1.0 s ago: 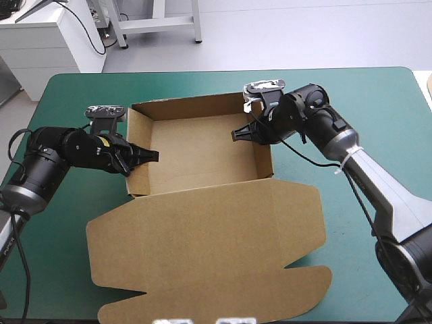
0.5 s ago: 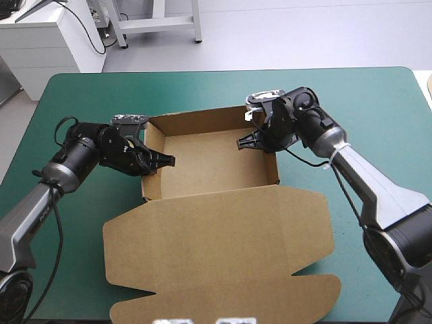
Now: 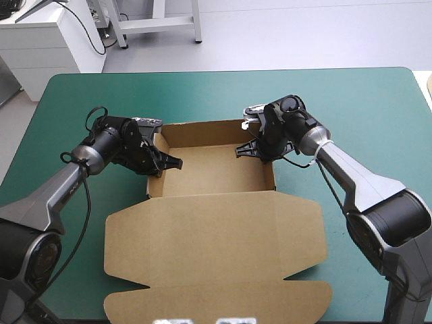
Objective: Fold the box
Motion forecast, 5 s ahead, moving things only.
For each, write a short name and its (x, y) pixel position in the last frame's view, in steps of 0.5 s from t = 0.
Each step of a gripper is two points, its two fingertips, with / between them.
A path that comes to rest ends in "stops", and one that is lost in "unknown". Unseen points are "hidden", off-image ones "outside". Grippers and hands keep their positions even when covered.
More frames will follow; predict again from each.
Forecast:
brown cardboard box with lid: (215, 228) (211, 230) (209, 230) (210, 230) (210, 230) (210, 230) (254, 219) (300, 207) (340, 197) (368, 194) (375, 195)
left gripper: (162, 169)/(158, 170) (166, 169)/(159, 169) (171, 162)/(152, 161) (149, 140)/(128, 144) (125, 212)/(108, 198) (101, 283)/(89, 252) (99, 298)/(87, 262) (99, 309)/(87, 270) (99, 317)/(86, 276) stops
right gripper: (265, 160)/(269, 160) (266, 166)/(273, 165) (261, 159)/(281, 154) (261, 141)/(284, 138) (261, 156)/(283, 153) (260, 171)/(282, 167) (308, 160)/(324, 158) (359, 148)/(369, 147) (394, 140)/(400, 140) outside outside

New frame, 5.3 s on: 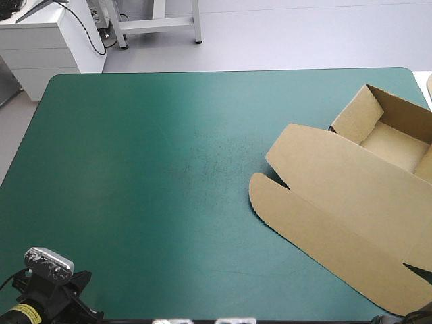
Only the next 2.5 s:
right gripper: outside outside outside (370, 269)/(408, 265) (364, 289)/(405, 287) (363, 292)/(405, 291)

